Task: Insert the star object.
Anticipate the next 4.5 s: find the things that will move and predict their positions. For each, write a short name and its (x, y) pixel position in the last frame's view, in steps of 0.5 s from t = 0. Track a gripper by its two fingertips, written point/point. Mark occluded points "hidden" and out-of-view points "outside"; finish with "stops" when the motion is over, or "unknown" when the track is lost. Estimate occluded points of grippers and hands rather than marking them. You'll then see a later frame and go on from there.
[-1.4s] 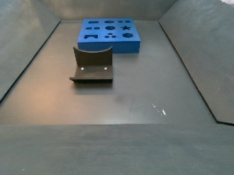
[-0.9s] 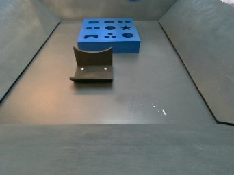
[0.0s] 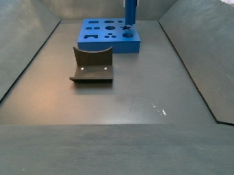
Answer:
blue star peg: (131, 11) (130, 14) (129, 15) (130, 15) (130, 15) (128, 14) (127, 15) (126, 15) (127, 22) (132, 26)
blue board with shaped holes: (109, 35) (109, 35) (109, 35) (109, 35) (109, 35) (109, 35) (109, 35) (109, 35) (110, 36) (116, 38)
robot gripper: (125, 7)/(137, 7) (124, 11)/(136, 10) (124, 12)/(136, 11) (124, 12)/(136, 11) (124, 12)/(136, 10) (123, 11)/(135, 10) (122, 12)/(134, 10) (121, 13)/(133, 11) (122, 21)/(133, 19) (127, 28)/(137, 25)

